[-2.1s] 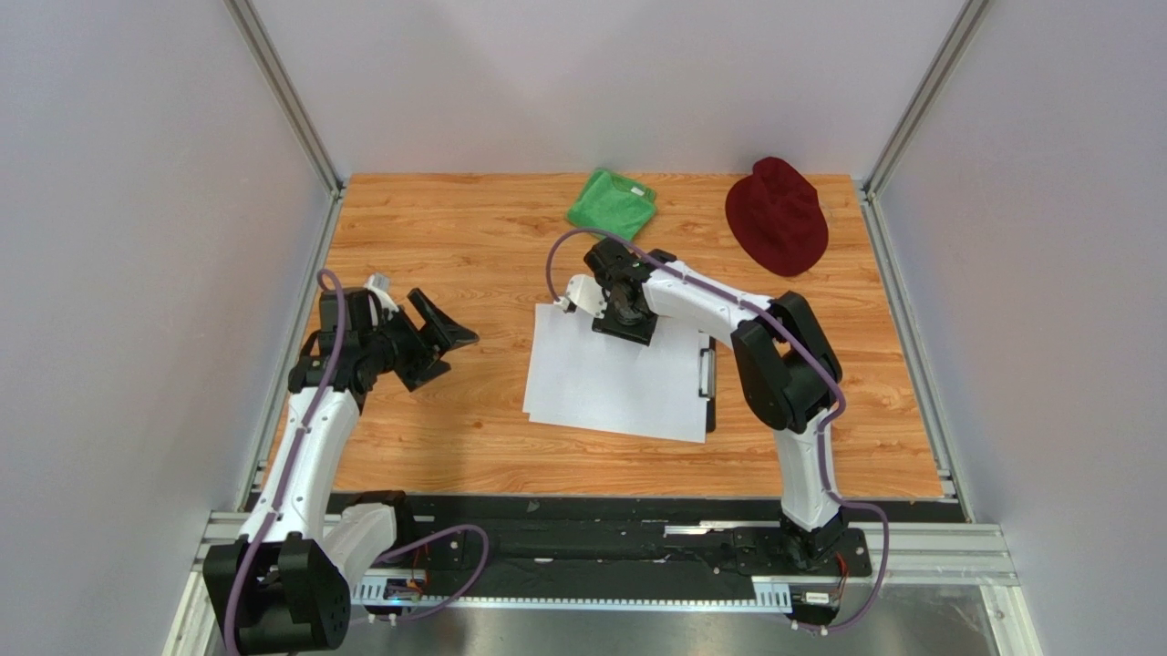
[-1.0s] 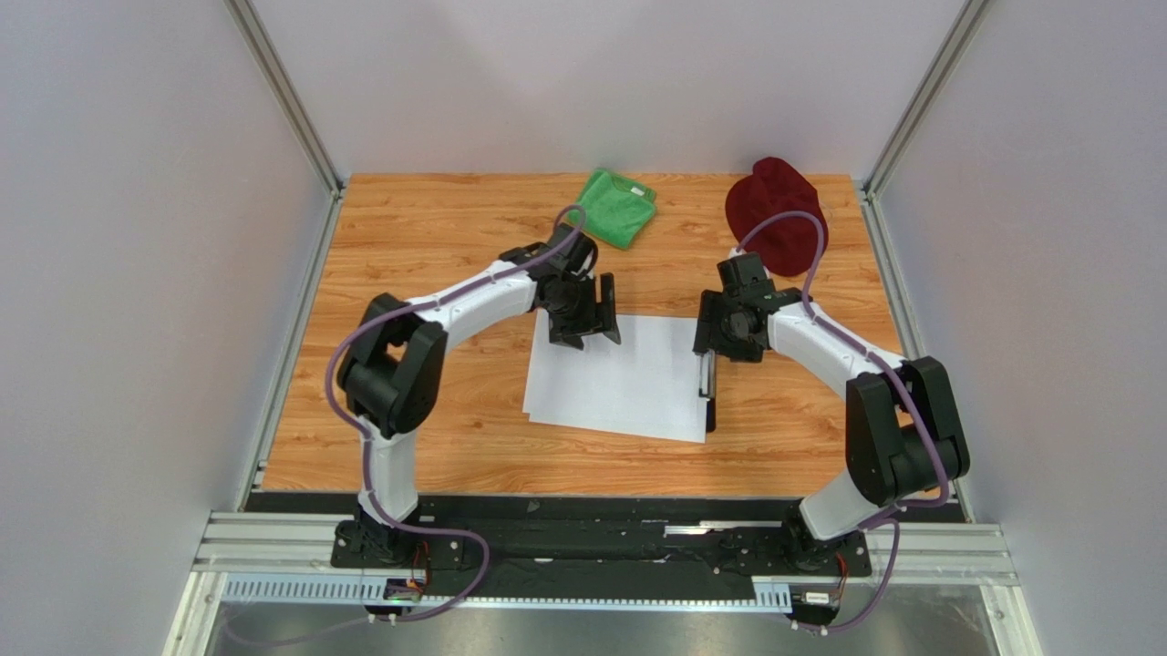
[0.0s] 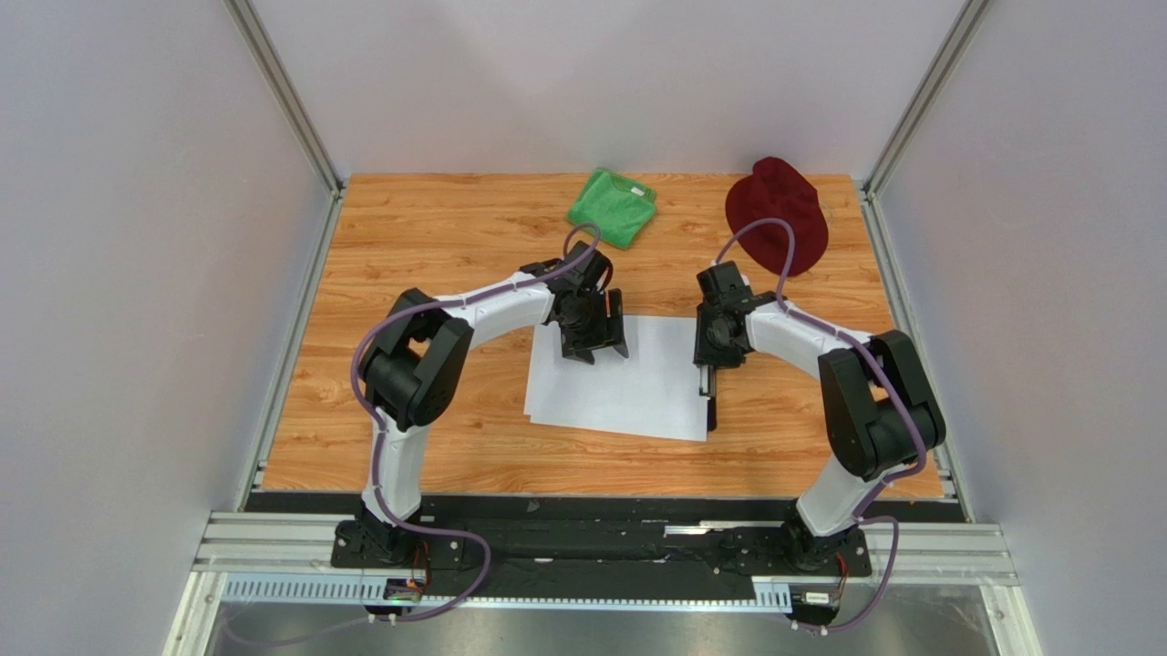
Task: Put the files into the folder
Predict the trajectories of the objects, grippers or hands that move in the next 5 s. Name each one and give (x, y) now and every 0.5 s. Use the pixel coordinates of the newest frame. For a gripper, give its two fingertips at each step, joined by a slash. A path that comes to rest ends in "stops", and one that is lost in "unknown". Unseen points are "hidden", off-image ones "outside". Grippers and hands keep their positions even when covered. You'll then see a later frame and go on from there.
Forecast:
robot's left gripper: (595, 362)/(628, 355) (602, 363)/(636, 355) (603, 356)/(636, 345) (602, 357)/(635, 347) (609, 359)/(642, 350) (623, 364)/(656, 355) (620, 368)/(655, 360) (643, 357)/(671, 351) (648, 365)/(675, 357) (652, 366)/(678, 357) (657, 366)/(683, 356)

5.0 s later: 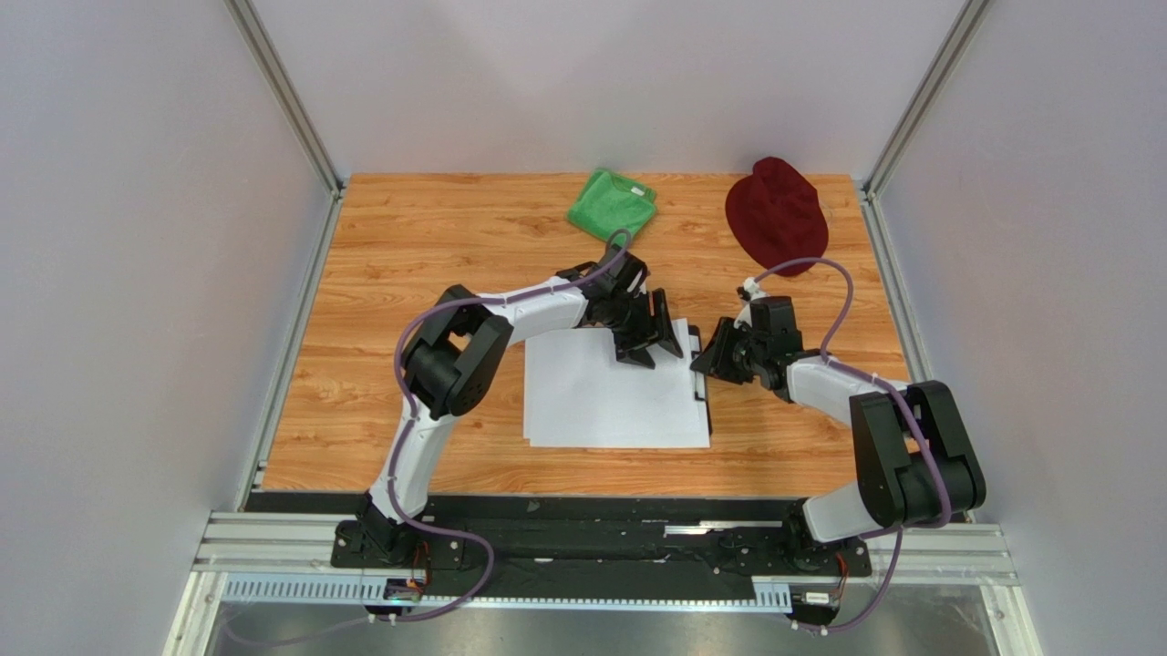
robot's left gripper: (656, 366)/(683, 355) (671, 361)/(693, 350) (674, 363)/(696, 352) (677, 362)/(699, 350) (672, 353)/(705, 334) (649, 320)/(684, 306) (485, 366)/(523, 348) (515, 375)/(540, 358) (520, 376)/(535, 368) (528, 382)/(549, 372) (535, 380)/(544, 375)

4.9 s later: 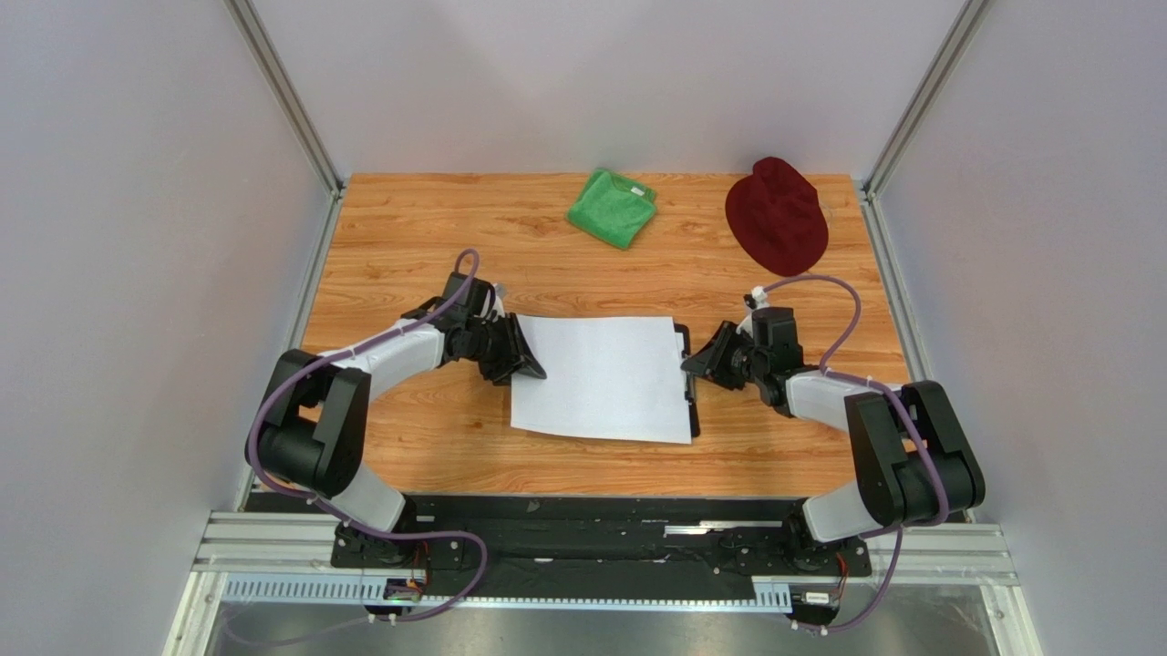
white paper sheets: (598, 377) (598, 374) (602, 372) (605, 368) (611, 366) (607, 364) (599, 372) (605, 387) (617, 388) (647, 387) (696, 390)
black clipboard folder: (605, 379) (605, 375) (607, 374) (610, 370) (613, 368) (608, 367) (599, 372) (608, 387) (621, 387) (650, 384) (698, 388)
robot's left gripper: (535, 380)/(545, 375) (535, 375)/(546, 370) (537, 372)/(549, 367) (540, 369)/(554, 363) (542, 370)/(564, 362) (551, 366)/(578, 357) (539, 371)/(580, 359) (483, 377)/(530, 363) (555, 394)/(584, 389) (584, 409)/(607, 404) (719, 429)/(739, 424)
robot's right gripper: (683, 365)/(690, 368) (683, 361)/(689, 364) (684, 359)/(691, 362) (686, 358)/(692, 361) (684, 357)/(691, 360) (677, 359)/(684, 361) (654, 358)/(685, 363) (667, 353)/(702, 356) (654, 412)/(664, 413) (693, 395)/(697, 397) (749, 352)/(754, 356)

